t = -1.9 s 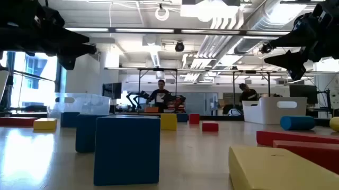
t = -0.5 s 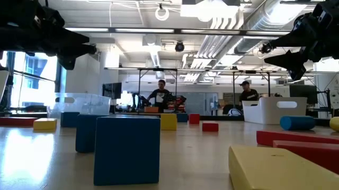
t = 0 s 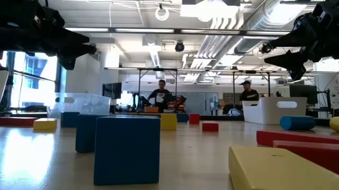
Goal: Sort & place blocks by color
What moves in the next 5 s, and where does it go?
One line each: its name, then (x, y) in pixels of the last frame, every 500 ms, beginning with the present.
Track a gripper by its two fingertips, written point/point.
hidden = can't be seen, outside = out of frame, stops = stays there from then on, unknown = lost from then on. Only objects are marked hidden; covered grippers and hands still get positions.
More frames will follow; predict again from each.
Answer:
robot's right gripper: (270, 47)/(265, 62) (270, 47)/(265, 62) (270, 47)/(265, 62) (270, 47)/(265, 62) (270, 47)/(265, 62) (266, 44)/(263, 59) (263, 27)/(262, 42) (266, 15)/(265, 32) (255, 8)/(257, 22) (258, 30)/(260, 38) (275, 57)/(270, 63)

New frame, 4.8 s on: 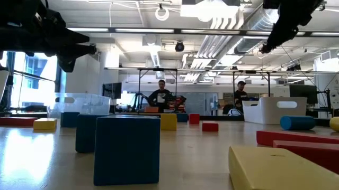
blue cylinder block: (298, 123) (298, 123) (298, 123) (299, 123) (304, 123) (286, 114) (257, 92) hidden hidden hidden hidden
robot's left gripper: (93, 49)/(89, 41) (94, 49)/(89, 41) (93, 49)/(89, 41) (93, 49)/(89, 41) (93, 50)/(90, 40) (93, 50)/(90, 41) (93, 50)/(90, 41) (91, 60)/(88, 51) (91, 60)/(88, 51) (93, 61)/(91, 52) (93, 57)/(91, 48)
robot's right gripper: (269, 45)/(267, 51) (286, 79)/(275, 82) (299, 109)/(285, 107) (303, 126)/(288, 120) (305, 131)/(298, 128) (291, 124)/(289, 121) (242, 90)/(245, 88) (248, 85)/(252, 83) (259, 94)/(264, 93) (264, 107)/(268, 105) (263, 106)/(270, 103)

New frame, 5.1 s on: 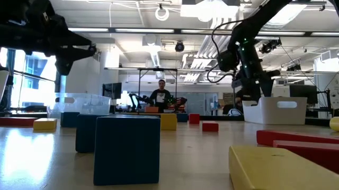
flat yellow block: (45, 125) (45, 125) (45, 125) (45, 125) (45, 125) (45, 125) (45, 124) (46, 124) (50, 120) (62, 108) (93, 78)
blue rectangular block: (70, 119) (70, 119) (70, 119) (70, 119) (70, 119) (70, 119) (71, 119) (75, 119) stops
robot's left gripper: (94, 53)/(91, 44) (93, 53)/(91, 47) (99, 36)/(95, 29) (86, 61)/(76, 55) (76, 78)/(58, 75) (61, 99)/(35, 97) (57, 114)/(28, 114) (55, 126)/(26, 127) (49, 127)/(35, 127) (70, 109)/(62, 110) (102, 73)/(99, 73)
robot's right gripper: (262, 103)/(270, 100) (250, 85)/(259, 84) (244, 72)/(252, 72) (243, 71)/(252, 72) (240, 71)/(248, 72) (239, 71)/(247, 72) (239, 71)/(247, 72) (239, 71)/(247, 72) (239, 71)/(247, 72) (239, 70)/(247, 72) (235, 69)/(244, 71)

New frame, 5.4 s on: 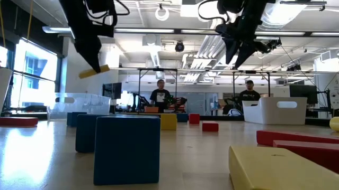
flat yellow block: (94, 71) (83, 88) hidden hidden hidden hidden hidden hidden hidden hidden hidden
flat red block: (210, 127) (210, 127) (210, 127) (210, 127) (210, 127) (210, 127) (210, 126) (208, 126) (203, 126) (193, 116) (165, 75)
robot's left gripper: (97, 70)/(98, 71) (85, 87)/(87, 89) (85, 88)/(87, 91) (89, 85)/(93, 84) (92, 73)/(96, 68) (92, 72)/(96, 67) (92, 72)/(96, 67) (93, 72)/(98, 67) (96, 71)/(101, 66) (96, 70)/(101, 65) (107, 64)/(115, 56)
robot's right gripper: (228, 65)/(236, 68) (224, 60)/(232, 64) (222, 54)/(227, 60) (214, 43)/(209, 48) (216, 73)/(205, 73) (221, 104)/(205, 101) (220, 117)/(203, 114) (216, 129)/(199, 125) (216, 136)/(207, 134) (199, 118)/(194, 116) (164, 73)/(163, 71)

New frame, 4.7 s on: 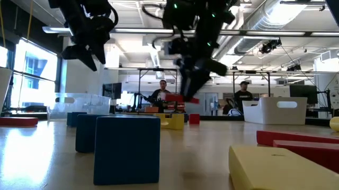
flat red block: (182, 99) (154, 59) (147, 49) (144, 45) (141, 43) (142, 43) (143, 43) (138, 43) (114, 42) (91, 39) hidden
robot's left gripper: (96, 70)/(103, 64) (119, 57)/(127, 47) (130, 48)/(137, 38) (133, 46)/(139, 37) (138, 40)/(139, 38) (137, 41)/(140, 36) (138, 39)/(139, 37) (135, 40)/(136, 39) (110, 38)/(111, 37) (53, 25)/(53, 22) outside
robot's right gripper: (185, 101)/(182, 99) (158, 63)/(158, 61) (150, 52)/(151, 50) (144, 47)/(146, 45) (144, 46)/(146, 45) (144, 45)/(147, 44) (144, 45)/(147, 43) (142, 44)/(146, 43) (142, 45)/(147, 44) (152, 56)/(157, 56) (162, 68)/(166, 69)

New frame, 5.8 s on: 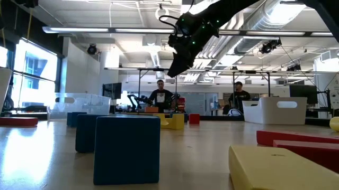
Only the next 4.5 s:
small blue block: (179, 118) (179, 118) (179, 118) (179, 118) (179, 118) (182, 115) (190, 100) (205, 76) (231, 66) (251, 72)
robot's left gripper: outside outside (60, 29)/(58, 14) (115, 25)/(118, 13) (118, 31)/(122, 21) stops
robot's right gripper: (169, 76)/(172, 77) (171, 84)/(172, 85) (175, 104)/(176, 103) (178, 109)/(179, 108) (182, 120)/(183, 118) (186, 120)/(187, 119) (193, 101)/(194, 101) (206, 77)/(208, 76) (236, 64)/(239, 62) (259, 79)/(262, 77)

